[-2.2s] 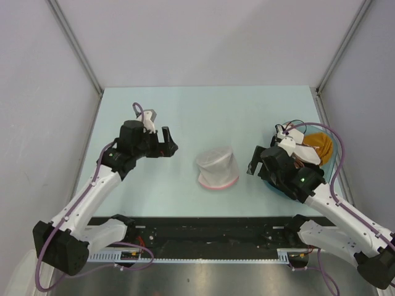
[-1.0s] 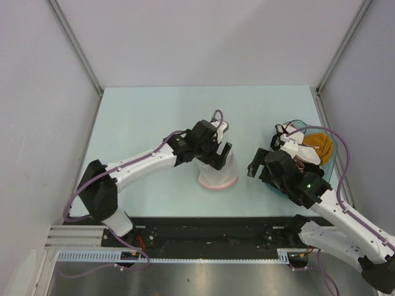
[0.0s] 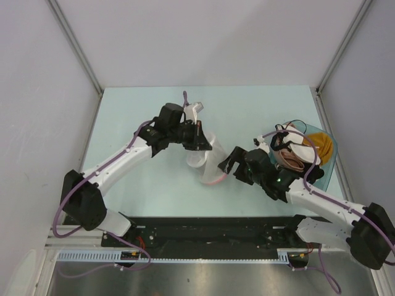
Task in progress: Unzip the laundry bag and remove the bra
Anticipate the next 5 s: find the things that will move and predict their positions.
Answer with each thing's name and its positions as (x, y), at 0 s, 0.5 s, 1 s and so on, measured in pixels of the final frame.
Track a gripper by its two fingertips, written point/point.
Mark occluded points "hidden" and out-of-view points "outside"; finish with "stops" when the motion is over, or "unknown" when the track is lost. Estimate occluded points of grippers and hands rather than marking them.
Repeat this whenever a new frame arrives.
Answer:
white mesh laundry bag with pink zipper: (209, 158) (210, 161) (215, 158) (207, 150) (203, 157) (209, 154) (211, 154) (213, 148) (215, 149) (216, 166) (220, 166)
robot's left gripper: (211, 148)/(211, 148) (210, 148)/(210, 148) (207, 153)/(221, 156) (157, 132)/(176, 130) (152, 137)/(172, 134) (194, 150)/(214, 156) (218, 157)/(234, 165) (224, 156)/(224, 156) (221, 135)/(221, 135) (188, 135)/(206, 135) (210, 155)/(229, 164)
robot's right gripper: (220, 165)/(236, 173) (221, 166)/(221, 166) (237, 168)/(237, 168) (212, 159)/(214, 159) (208, 149)/(230, 150) (274, 145)/(292, 157) (285, 158)/(303, 171) (281, 161)/(299, 173) (279, 159)/(297, 171) (278, 163)/(297, 174) (278, 165)/(296, 176)

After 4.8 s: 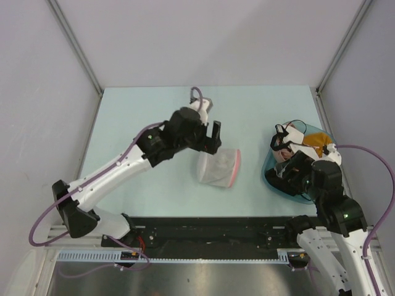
white mesh laundry bag with pink zipper: (218, 167) (221, 165) (225, 163) (221, 160) (217, 156) (213, 152) (212, 148) (217, 149) (223, 155) stops
robot's left gripper: (199, 136)/(220, 142) (220, 172)/(238, 182) (233, 173)/(238, 175) (224, 138)/(224, 138) (190, 149)/(202, 145) (194, 145)/(214, 152) (203, 162)/(220, 171) (224, 156)/(224, 156) (227, 150)/(227, 150) stops
robot's right gripper: (278, 165)/(296, 176) (278, 165)/(295, 176) (276, 164)/(292, 175) (273, 163)/(288, 175) (273, 166)/(288, 178) (268, 165)/(283, 177) (268, 164)/(283, 176) (268, 165)/(283, 177) (255, 161)/(266, 172) (246, 154)/(249, 166) (241, 156)/(241, 158)

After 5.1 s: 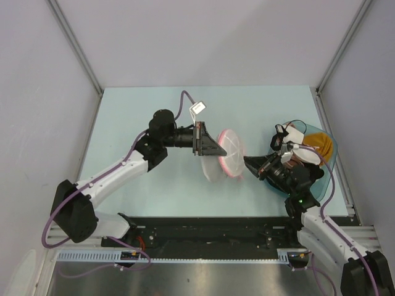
white mesh laundry bag with pink zipper: (223, 155) (226, 162) (229, 165) (231, 163) (231, 163) (232, 166) (230, 168) stops
robot's left gripper: (226, 153)/(226, 153) (200, 155)/(213, 155) (196, 157)/(211, 173) (217, 160)/(225, 182) (231, 169)/(232, 190) (235, 172)/(236, 179) (234, 172)/(234, 172) stops
robot's right gripper: (241, 157)/(241, 157) (242, 161)/(242, 161) (244, 166)/(244, 166) (247, 165)/(247, 165) (247, 166)/(247, 166) (248, 167)/(248, 167) (250, 159)/(256, 167) (244, 176)/(247, 177) (234, 178)/(237, 179) (234, 173)/(238, 174) (233, 173)/(236, 174)

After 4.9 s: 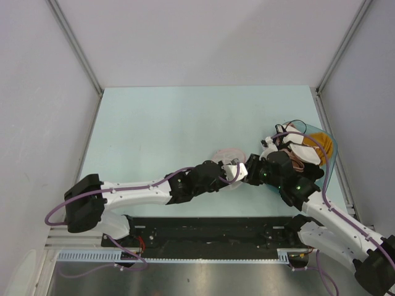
white mesh laundry bag with pink zipper: (229, 168) (229, 169) (231, 169) (234, 173) (234, 176) (233, 175) (233, 175) (233, 176) (233, 177) (228, 178) (227, 179)
robot's left gripper: (231, 173)/(231, 173) (231, 173)/(231, 173) (233, 173)/(233, 173) (233, 174)/(233, 174) (229, 166)/(229, 168) (229, 153)/(235, 175) (238, 164)/(241, 186) (241, 170)/(241, 173) (235, 169)/(235, 169) (219, 153)/(224, 168) (229, 153)/(234, 172)
robot's right gripper: (233, 174)/(237, 174) (234, 173)/(234, 173) (241, 173)/(241, 173) (254, 170)/(254, 170) (254, 170)/(254, 170) (246, 174)/(246, 174) (246, 173)/(246, 173) (247, 174)/(247, 174) (260, 171)/(260, 171) (249, 176)/(249, 176) (244, 175)/(244, 175)

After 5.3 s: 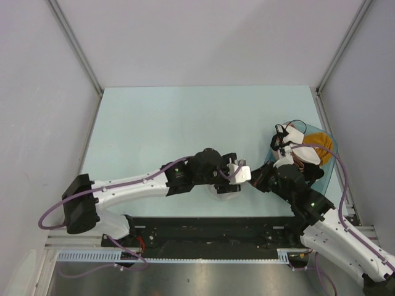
white mesh laundry bag with pink zipper: (228, 179) (229, 181) (226, 186) (222, 191) (222, 190) (223, 186) (223, 177) (225, 173) (231, 171) stops
black bra: hidden hidden hidden (224, 192) hidden hidden hidden hidden (234, 170) stops
robot's left gripper: (235, 165)/(238, 184) (234, 174)/(234, 174) (220, 167)/(222, 178) (231, 159)/(236, 182) (235, 176)/(238, 191) (231, 176)/(231, 176) (222, 164)/(222, 164) (227, 139)/(235, 151) (215, 138)/(229, 152) (204, 158)/(218, 175) (211, 161)/(224, 178)
robot's right gripper: (243, 175)/(243, 175) (247, 175)/(247, 175) (252, 177)/(252, 177) (243, 178)/(243, 178) (244, 177)/(244, 177) (252, 173)/(252, 173) (246, 168)/(246, 168) (261, 169)/(269, 174) (263, 176)/(272, 182) (260, 174)/(269, 180) (259, 173)/(268, 179)

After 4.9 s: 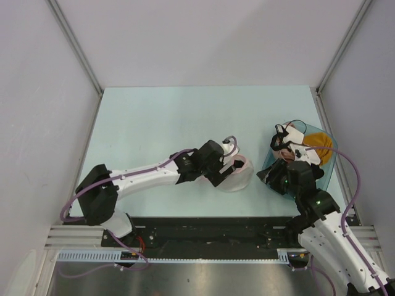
robot's left gripper: (209, 160)/(222, 176) (212, 164)/(224, 181) (217, 161)/(218, 163) (218, 153)/(218, 153) (220, 156)/(235, 170) (227, 158)/(240, 168) (224, 153)/(237, 161) (228, 162)/(240, 168) (233, 155)/(233, 155) (228, 156)/(243, 166) (228, 164)/(236, 170)
robot's right gripper: (259, 174)/(268, 180) (258, 173)/(267, 179) (250, 167)/(259, 173) (241, 155)/(253, 160) (246, 160)/(246, 160) (248, 159)/(248, 159) (248, 163)/(248, 163) (248, 162)/(248, 162) (250, 167)/(250, 167) stops

